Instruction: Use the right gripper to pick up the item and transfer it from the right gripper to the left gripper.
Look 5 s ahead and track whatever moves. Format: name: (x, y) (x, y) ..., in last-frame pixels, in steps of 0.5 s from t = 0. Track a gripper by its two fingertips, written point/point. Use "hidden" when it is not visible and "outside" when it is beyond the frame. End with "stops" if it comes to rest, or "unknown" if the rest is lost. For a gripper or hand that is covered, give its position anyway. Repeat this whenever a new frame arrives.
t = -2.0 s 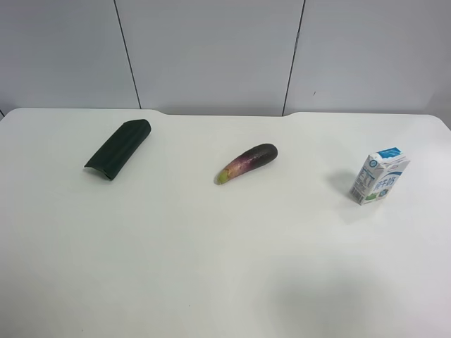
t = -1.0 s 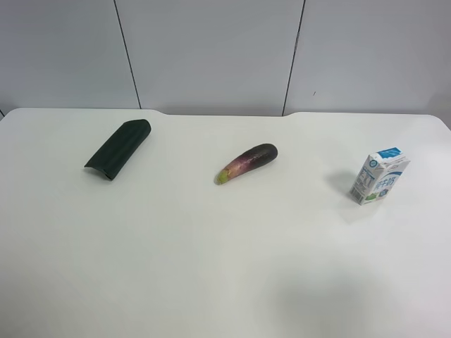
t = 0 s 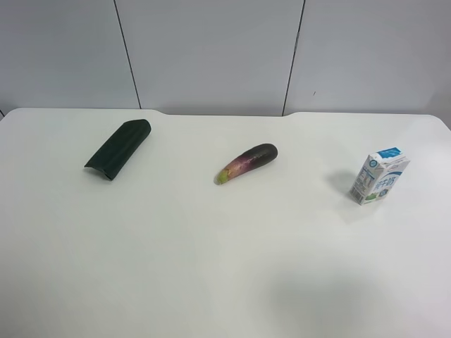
white and blue milk carton: (379, 176) (379, 176) (379, 176) (379, 176) (379, 176) (379, 176) (379, 176) (379, 176) (379, 176) (381, 178) (366, 156)
right gripper: outside outside (407, 155)/(450, 199) (421, 129)/(450, 178) (430, 118)/(450, 170) (414, 124)/(450, 175) (377, 136)/(416, 184) (368, 147)/(398, 189) (370, 156)/(392, 190) (374, 164)/(385, 185) (358, 148)/(377, 163)

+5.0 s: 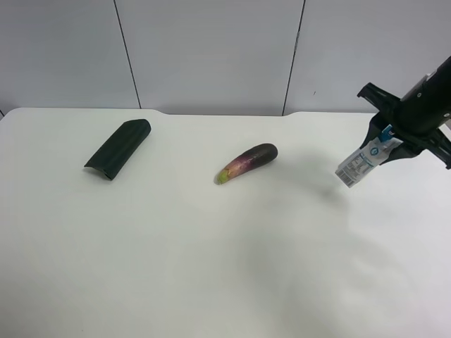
white and blue milk carton: (369, 156) (332, 150) (286, 159) (240, 193) (221, 201) (209, 174) (195, 160) (188, 171) (183, 183) (175, 184) (164, 174)
right gripper: (360, 149)/(380, 164) (329, 146)/(346, 157) (288, 159)/(300, 162) (245, 196)/(254, 189) (229, 209)/(235, 196) (224, 185)/(229, 166) (215, 174)/(220, 151) (212, 186)/(213, 159) (210, 200)/(208, 168) (205, 201)/(203, 166) (194, 191)/(195, 155)
left gripper: outside outside outside outside outside outside outside (25, 220)/(30, 301) (62, 200)/(69, 276) (112, 182)/(117, 261) (137, 168)/(144, 256)

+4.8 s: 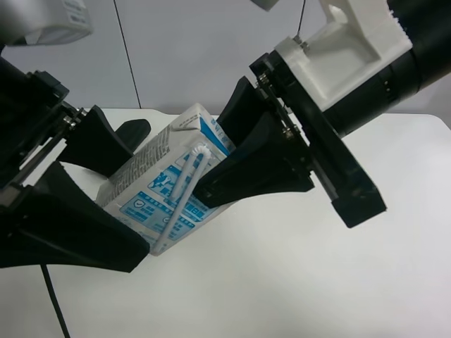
white and blue milk carton: (168, 180) (156, 161) (154, 145) (156, 146) (160, 149) (160, 149) (161, 149) (161, 149) (161, 149) (161, 149) (163, 146)
right gripper: (199, 196)/(199, 161) (185, 178)/(188, 143) (175, 161)/(183, 127) (174, 161)/(181, 127) (161, 165)/(182, 113) outside outside outside outside outside outside
left gripper: (134, 171)/(140, 258) (143, 162)/(152, 250) (147, 156)/(158, 230) (150, 159)/(161, 207) (151, 160)/(161, 205) (151, 160)/(161, 205) (151, 160)/(161, 204) (151, 160)/(161, 204) (151, 160)/(161, 204) (151, 160)/(161, 204) (153, 156)/(163, 200)

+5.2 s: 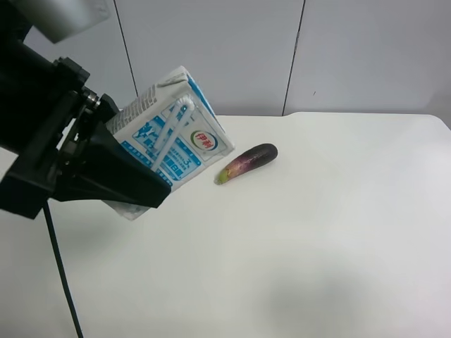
white and blue milk carton: (164, 144) (167, 131) (156, 157) (154, 179) (158, 197) stops
left gripper: (154, 154)/(165, 197) (160, 140)/(172, 166) (149, 160)/(163, 176) (147, 177)/(162, 191) (149, 192)/(165, 208) (141, 184)/(160, 205) (102, 152)/(113, 172) outside outside outside outside

